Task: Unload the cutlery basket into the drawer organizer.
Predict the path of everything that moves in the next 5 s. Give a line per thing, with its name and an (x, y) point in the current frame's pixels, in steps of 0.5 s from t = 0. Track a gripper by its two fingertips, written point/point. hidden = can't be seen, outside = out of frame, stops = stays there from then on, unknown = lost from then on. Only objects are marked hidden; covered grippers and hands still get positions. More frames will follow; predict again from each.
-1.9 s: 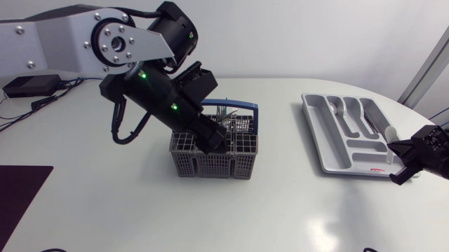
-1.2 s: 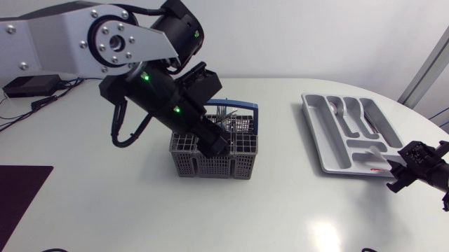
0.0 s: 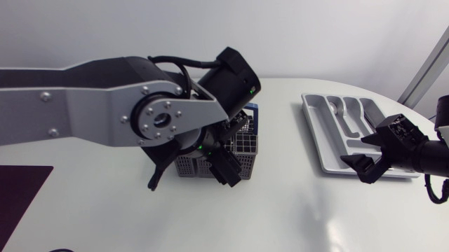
metal teaspoon: hidden hidden hidden hidden hidden hidden hidden (212, 116) (227, 116) (253, 115) (279, 114)
robot's left gripper: (205, 142)/(223, 166) (205, 144)/(221, 169) (207, 144)/(223, 169) (208, 140)/(225, 163) (206, 139)/(222, 161) (205, 139)/(221, 161) (208, 139)/(211, 142) (205, 120)/(208, 123) (221, 102)/(225, 103) (257, 98)/(261, 99) (261, 102)/(265, 102)
robot's right gripper: (338, 160)/(360, 142) (322, 169)/(343, 149) (321, 169)/(343, 149) (318, 171)/(340, 150) (319, 171)/(340, 150) (319, 171)/(340, 150) (312, 172)/(332, 151) (310, 171)/(331, 148) (298, 153)/(322, 125) (286, 136)/(311, 108) (273, 120)/(286, 106)

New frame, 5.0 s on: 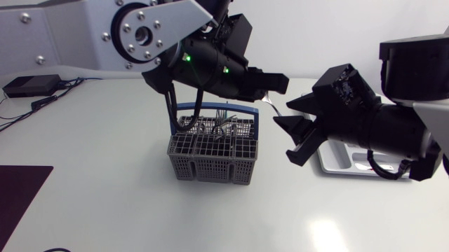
metal teaspoon: (279, 114) (280, 119) (281, 123) (293, 131) (341, 150) (372, 159) (383, 161) (376, 162) (373, 165) stops
robot's left gripper: (261, 102)/(265, 102) (264, 104)/(267, 105) (262, 107)/(266, 108) (229, 80)/(259, 82) (210, 90)/(238, 109) (218, 100)/(239, 127) (218, 105)/(238, 133) (217, 105)/(236, 134) (213, 104)/(231, 135) (221, 117)/(236, 148) (228, 110)/(241, 136)
robot's right gripper: (273, 120)/(286, 106) (270, 115)/(275, 110) (269, 116)/(269, 116) (289, 132)/(289, 132) (332, 159)/(332, 159) (370, 160)/(370, 160) (377, 166)/(377, 166) (368, 163)/(368, 162) (374, 158)/(373, 138) (350, 165)/(353, 142) (336, 188)/(338, 162)

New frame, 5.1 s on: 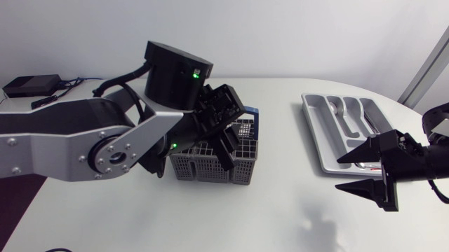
metal fork: hidden hidden hidden (223, 127) (220, 126) (218, 129) (216, 132) (224, 131) (232, 130) (236, 127) (236, 122)
grey cutlery basket with blue handle: (213, 147) (213, 147) (214, 150) (217, 150) (217, 150) (217, 152) (217, 153) (221, 155) (225, 158) (228, 159) (229, 157)
robot's left gripper: (228, 111)/(240, 134) (230, 121)/(232, 124) (226, 111)/(227, 113) (223, 108)/(225, 110) (217, 107)/(218, 109) (212, 107)/(213, 109) (211, 118)/(212, 120) (228, 123)/(229, 125) (241, 117)/(242, 119) (245, 110)/(246, 112) (244, 105)/(245, 107)
robot's right gripper: (333, 189)/(335, 163) (313, 185)/(318, 158) (306, 185)/(311, 157) (292, 174)/(300, 148) (258, 168)/(272, 143) (250, 170)/(265, 145) (244, 171)/(260, 147) (240, 175)/(255, 150) (239, 177)/(254, 153) (239, 178)/(255, 153) (241, 179)/(257, 157)

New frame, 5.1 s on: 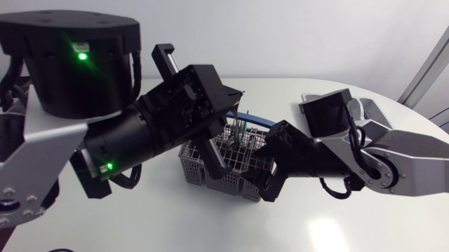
metal fork: (236, 120) (238, 122) (240, 125) (241, 118) (242, 111) (245, 108) (255, 117) (286, 122) (290, 125) (293, 128) (295, 130)
robot's left gripper: (243, 104)/(244, 106) (241, 105)/(242, 108) (245, 109)/(246, 111) (247, 116)/(248, 118) (252, 90)/(253, 93) (242, 88)/(244, 90) (255, 92)/(257, 94) (281, 95)/(283, 96) (285, 98)/(287, 99) stops
robot's right gripper: (241, 178)/(257, 156) (245, 174)/(260, 152) (249, 165)/(251, 162) (244, 163)/(245, 163) (243, 161)/(243, 161) (251, 160)/(254, 156) (278, 150)/(292, 133) (288, 144)/(303, 126) (278, 141)/(289, 128) (280, 136)/(282, 133) (282, 136)/(283, 135)

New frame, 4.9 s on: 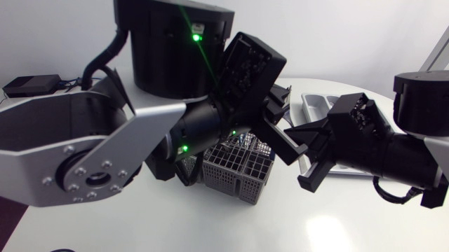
metal fork: (295, 130) (297, 132) (314, 136) (347, 140) (358, 129) (369, 118) (377, 108) (372, 107) (368, 109) (362, 113) (353, 120)
robot's left gripper: (287, 100)/(289, 102) (283, 102)/(284, 104) (265, 95)/(267, 96) (251, 99)/(252, 100) (242, 99)/(244, 100) (238, 103)/(240, 104) (239, 110)/(240, 111) (237, 115)/(238, 117) stops
robot's right gripper: (282, 136)/(282, 135) (285, 139)/(286, 138) (304, 146)/(304, 146) (338, 143)/(338, 143) (361, 126)/(361, 126) (365, 115)/(365, 115) (365, 108)/(365, 108) (361, 109)/(361, 109) (359, 109)/(359, 109) (356, 112)/(357, 113) (350, 112)/(364, 115)

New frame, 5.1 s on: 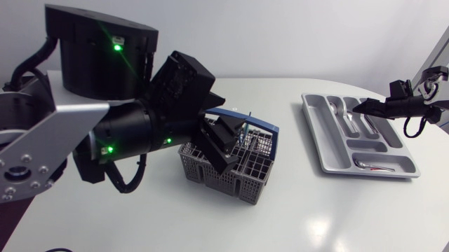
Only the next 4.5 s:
metal fork: (351, 122) (351, 122) (351, 122) (353, 121) (357, 118) (361, 115) (361, 115) (358, 118) (351, 121) (350, 121)
robot's left gripper: (235, 119)/(237, 121) (229, 124)/(230, 126) (224, 128)/(225, 130) (222, 131)/(224, 132) (223, 132)/(225, 134) (224, 133)/(226, 135) (228, 136)/(229, 137) (215, 122)/(240, 153) stops
robot's right gripper: (351, 111)/(364, 114) (350, 108)/(365, 110) (349, 116)/(359, 116) (347, 122)/(356, 122) (347, 123)/(348, 123) (352, 115)/(352, 115) (361, 112)/(361, 112) (357, 116)/(357, 116) (347, 122)/(355, 121) (356, 109)/(378, 107)

